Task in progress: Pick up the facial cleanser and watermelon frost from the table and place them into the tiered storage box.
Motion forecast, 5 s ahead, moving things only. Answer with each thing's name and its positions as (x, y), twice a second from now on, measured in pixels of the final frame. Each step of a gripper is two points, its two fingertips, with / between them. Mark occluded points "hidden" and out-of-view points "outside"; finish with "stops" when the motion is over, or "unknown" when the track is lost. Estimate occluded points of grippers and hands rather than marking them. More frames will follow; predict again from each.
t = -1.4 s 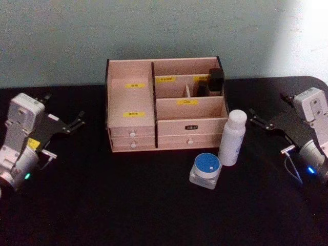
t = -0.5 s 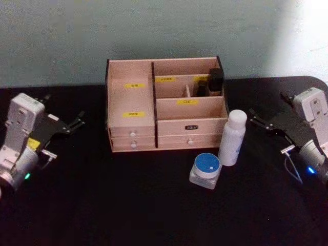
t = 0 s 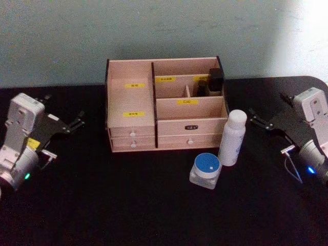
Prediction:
robot's right gripper: (253, 110)/(282, 94) (253, 110)/(282, 94) (253, 110)/(282, 94) (254, 116)/(284, 99) (265, 134)/(295, 118) (254, 155)/(281, 137) (237, 152)/(264, 135) (226, 145)/(253, 130) (220, 140)/(247, 125) (218, 138)/(245, 124) (220, 137)/(242, 125)

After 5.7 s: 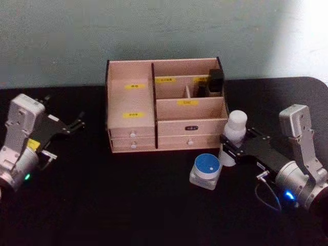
white spray bottle: (233, 138) (233, 138) (233, 138) (231, 124) (229, 106) (228, 89) (201, 73) (186, 64) (183, 61) stops
robot's right gripper: (224, 135)/(239, 126) (224, 135)/(239, 126) (224, 135)/(239, 126) (227, 129)/(244, 120) (234, 107)/(251, 98) (216, 85)/(233, 76) (190, 69)/(206, 60) (174, 59)/(190, 50) stops

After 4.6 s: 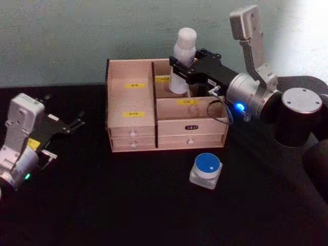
white spray bottle: (183, 61) (182, 61) (181, 61) (180, 61) (179, 66) (178, 72) (177, 79) (177, 81) (177, 82) stops
robot's right gripper: (173, 58)/(189, 49) (173, 58)/(189, 50) (173, 57)/(188, 49) (171, 58)/(186, 50) (170, 62)/(185, 55) (167, 71)/(182, 64) (168, 76)/(183, 69) (169, 79)/(184, 72) (169, 80)/(184, 73) (164, 82)/(189, 71) (166, 80)/(191, 68)

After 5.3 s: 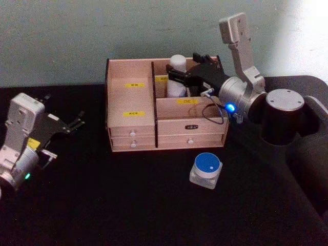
robot's right gripper: (169, 67)/(195, 56) (180, 46)/(208, 35) (224, 35)/(256, 27) (240, 61)/(272, 53) (231, 93)/(260, 80) (224, 130)/(248, 111) (221, 159)/(241, 136) (215, 170)/(232, 147) (209, 171)/(225, 147) (207, 168)/(223, 144) (204, 168)/(220, 144)

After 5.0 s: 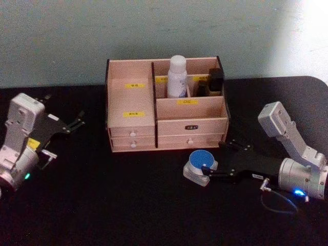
clear jar with blue lid: (200, 168) (200, 168) (200, 168) (200, 168) (200, 167) (200, 167) (197, 156) (184, 139) (167, 118) (147, 102) (133, 93)
robot's right gripper: (204, 168)/(220, 144) (199, 170)/(216, 146) (197, 171)/(214, 147) (197, 172)/(213, 147) (198, 168)/(211, 150) (199, 167)/(210, 151) (197, 156)/(209, 140) (185, 140)/(197, 122) (168, 119)/(179, 101) (146, 100)/(158, 83) (131, 90)/(144, 75)

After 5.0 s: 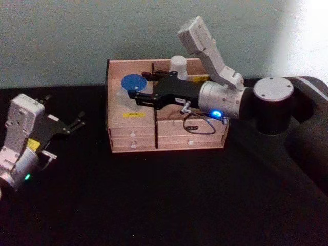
robot's right gripper: (131, 90)/(144, 75) (127, 92)/(140, 78) (127, 94)/(140, 80) (126, 94)/(141, 79) (124, 97)/(144, 77) (125, 87)/(145, 68) (139, 52)/(163, 36) (183, 34)/(210, 23) (225, 43)/(255, 37) (234, 65)/(264, 60) (236, 80)/(265, 76)

